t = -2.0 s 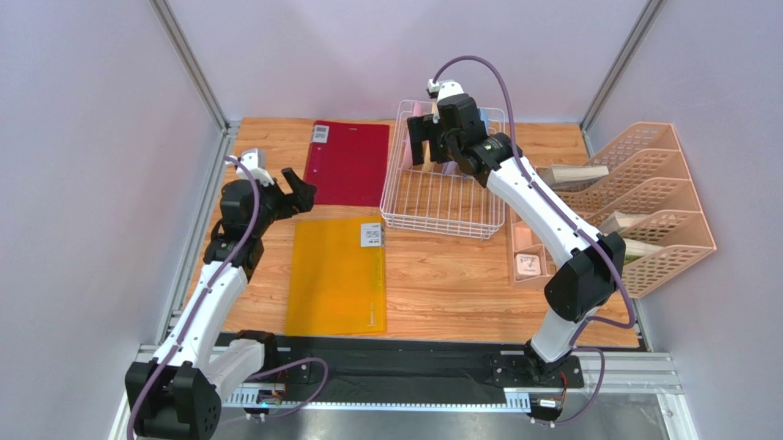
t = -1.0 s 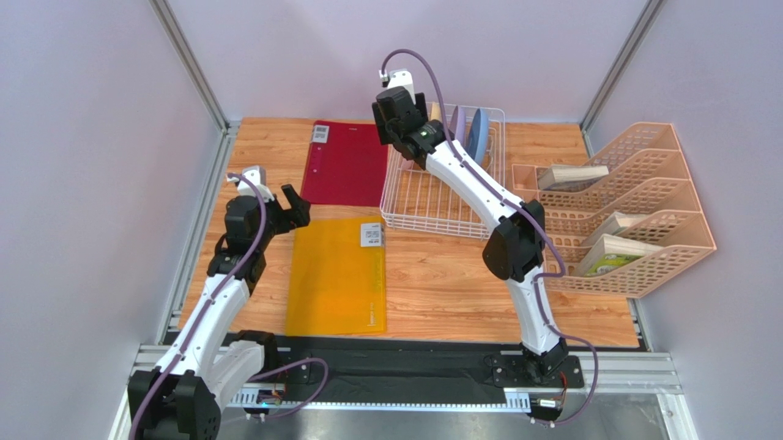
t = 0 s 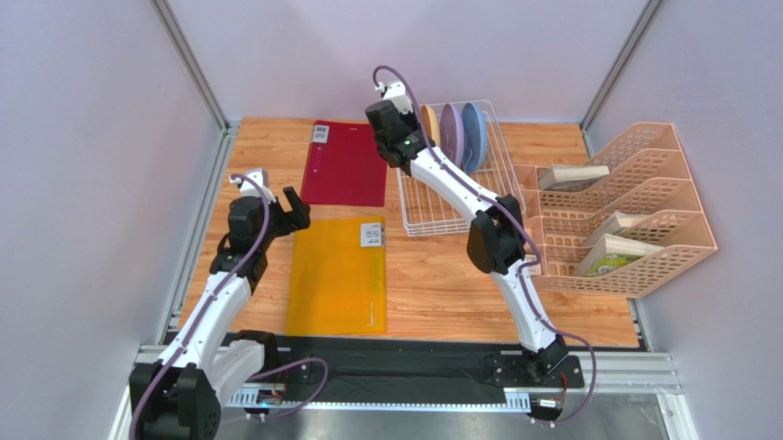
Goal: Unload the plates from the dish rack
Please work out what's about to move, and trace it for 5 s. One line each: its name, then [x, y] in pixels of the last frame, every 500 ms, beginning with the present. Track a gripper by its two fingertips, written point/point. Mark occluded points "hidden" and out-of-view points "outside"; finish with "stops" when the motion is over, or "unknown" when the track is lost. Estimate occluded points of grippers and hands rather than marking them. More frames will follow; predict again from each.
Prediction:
pink plate: hidden [403, 122] [414, 109] [394, 133] [377, 177] [369, 190] [350, 187] [298, 197] [273, 207] [263, 206] [265, 206]
robot's left gripper: [276, 213]/[307, 206] [278, 216]/[308, 209] [280, 214]/[310, 207] [300, 197]/[326, 194] [314, 190]/[336, 188] [337, 194]/[337, 194] [318, 192]/[318, 192] [261, 214]/[261, 214] [242, 235]/[242, 235] [236, 223]/[236, 223] [230, 226]/[240, 214]
robot's right gripper: [420, 129]/[421, 129] [415, 124]/[415, 124] [426, 104]/[426, 104] [438, 118]/[439, 118] [416, 167]/[417, 167] [404, 180]/[405, 180] [387, 184]/[418, 177] [413, 169]/[446, 165] [422, 167]/[455, 163] [423, 172]/[456, 169] [435, 167]/[468, 165]

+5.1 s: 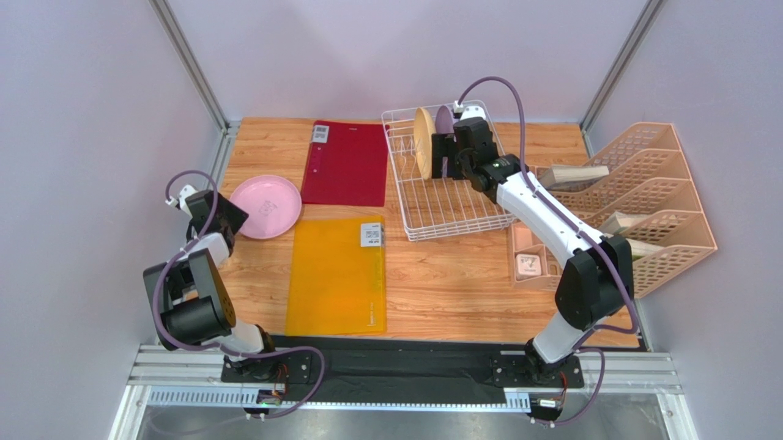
yellow plate: [425, 142] [425, 142] [425, 142] [425, 142] [418, 133] hidden [400, 152] [378, 176] [373, 182] [317, 179] [274, 204]
robot's left gripper: [229, 226]/[241, 212] [222, 213]/[237, 196] [268, 193]/[284, 184] [303, 196]/[319, 190] [310, 194]/[327, 188] [309, 191]/[326, 185] [326, 179]/[341, 175] [336, 174]/[349, 171] [342, 177]/[342, 177] [278, 184]/[278, 184] [242, 216]/[242, 216]
robot's right gripper: [436, 166]/[469, 165] [434, 145]/[466, 142] [420, 135]/[447, 130] [431, 139]/[436, 138] [430, 129]/[433, 127] [453, 118]/[457, 118] [422, 157]/[426, 156] [401, 176]/[404, 176] [393, 173]/[417, 171] [421, 158]/[450, 159] [431, 155]/[461, 156]

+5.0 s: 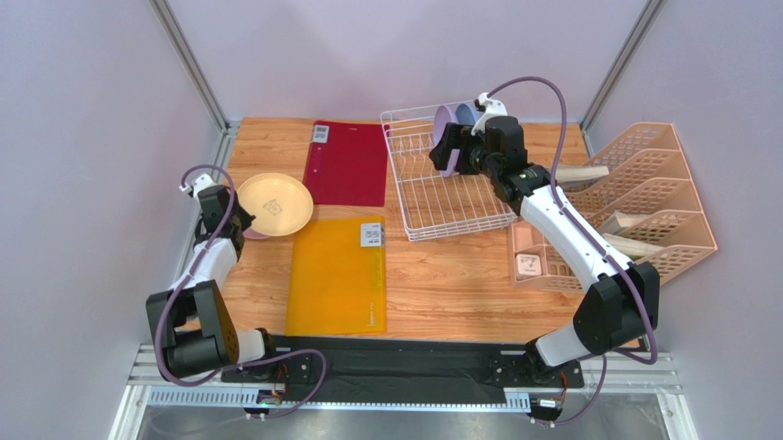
purple plate: [447, 139] [447, 139] [447, 139] [447, 139] [444, 141] [436, 140] [434, 132] hidden [415, 141] [399, 171] [390, 181]
robot's left gripper: [241, 215]/[241, 215] [233, 216]/[233, 216] [230, 227]/[238, 218] [224, 222]/[239, 208] [251, 197]/[274, 184] [297, 190]/[319, 186] [305, 194]/[328, 188] [310, 194]/[333, 188] [319, 190]/[341, 185] [337, 179]/[359, 176] [355, 177]/[355, 177]
robot's right gripper: [431, 155]/[461, 156] [430, 161]/[460, 162] [428, 165]/[458, 166] [434, 138]/[465, 136] [452, 141]/[458, 140] [454, 137]/[455, 137] [462, 127]/[463, 127] [476, 109]/[477, 109] [478, 108]/[480, 108] [432, 172]/[433, 172] [423, 178]/[424, 178]

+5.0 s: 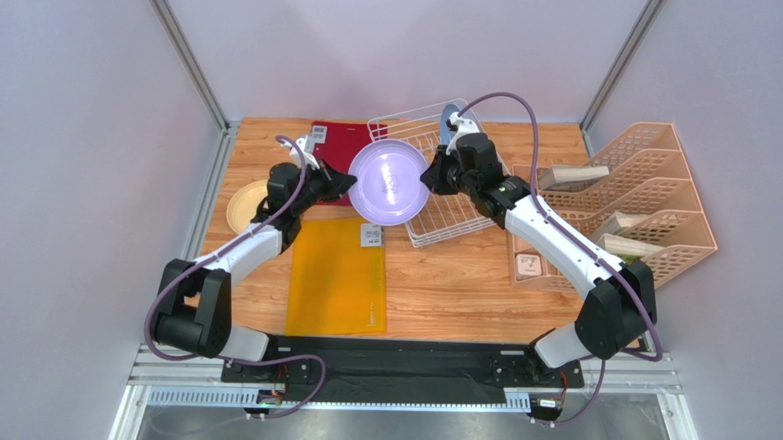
purple plate: [389, 182] [362, 175] [289, 183] [275, 206] [262, 207] stops
blue plate: [456, 139] [456, 139] [456, 139] [456, 139] [456, 139] [456, 139] [456, 139] [456, 139] [455, 139] [461, 124] [462, 111]
robot's left gripper: [355, 177]/[355, 177] [328, 177]/[328, 177] [249, 204]/[249, 204] [234, 220]/[234, 220] [231, 225]/[231, 225] [228, 227]/[247, 209] [263, 190]/[282, 179] [316, 176]/[334, 170] [335, 177]/[351, 172] stops
robot's right gripper: [423, 179]/[423, 179] [409, 173]/[438, 171] [421, 154]/[451, 153] [421, 155]/[449, 153] [411, 153]/[439, 151] [418, 146]/[445, 143] [444, 125]/[475, 123] [459, 130]/[478, 127] [476, 131]/[476, 131] [481, 122]/[482, 122] [488, 111]/[488, 111]

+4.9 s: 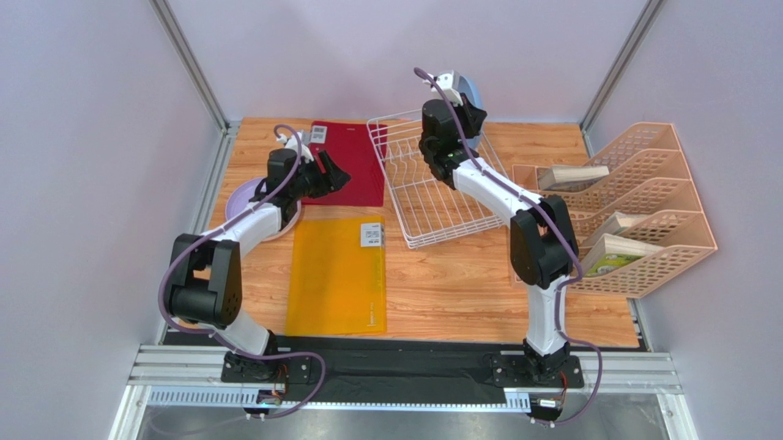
blue plate: [467, 111] [446, 111] [402, 155] [383, 176] [353, 183] [269, 187] [269, 196] [261, 199] [264, 204] stops
robot's left gripper: [333, 182]/[350, 176] [327, 172]/[345, 169] [329, 176]/[347, 174] [351, 179]/[351, 179] [317, 185]/[317, 185] [237, 198]/[237, 198] [241, 211]/[241, 211] [230, 212]/[230, 212] [225, 227]/[239, 215] [237, 215]/[254, 203] [254, 188]/[282, 183]
robot's right gripper: [485, 113]/[485, 113] [484, 114]/[484, 114] [435, 164]/[435, 164] [419, 175]/[419, 175] [409, 175]/[432, 175] [425, 172]/[451, 174] [423, 173]/[448, 175] [419, 180]/[443, 181] [419, 180]/[443, 182] [430, 185]/[456, 185] [451, 182]/[487, 179]

